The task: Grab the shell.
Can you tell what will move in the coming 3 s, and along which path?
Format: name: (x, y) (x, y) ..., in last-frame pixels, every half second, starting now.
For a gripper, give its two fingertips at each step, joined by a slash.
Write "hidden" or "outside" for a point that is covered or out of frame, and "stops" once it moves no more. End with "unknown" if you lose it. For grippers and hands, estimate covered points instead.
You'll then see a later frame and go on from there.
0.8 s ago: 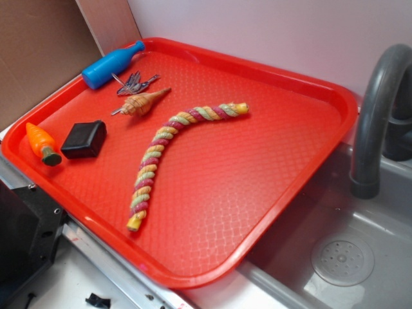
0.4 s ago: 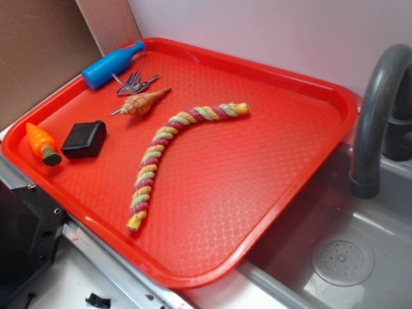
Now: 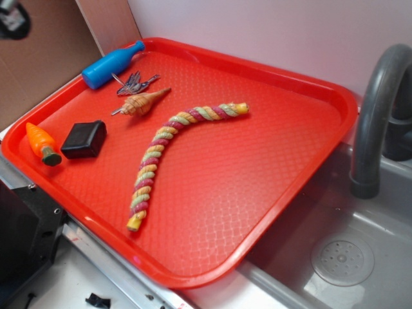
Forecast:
robot's right gripper: outside/(20, 25) (30, 46)/(78, 41) (83, 77)/(128, 72) (108, 100)/(151, 99) (113, 110)/(155, 111) (129, 112)/(161, 113) (119, 105)/(151, 106)

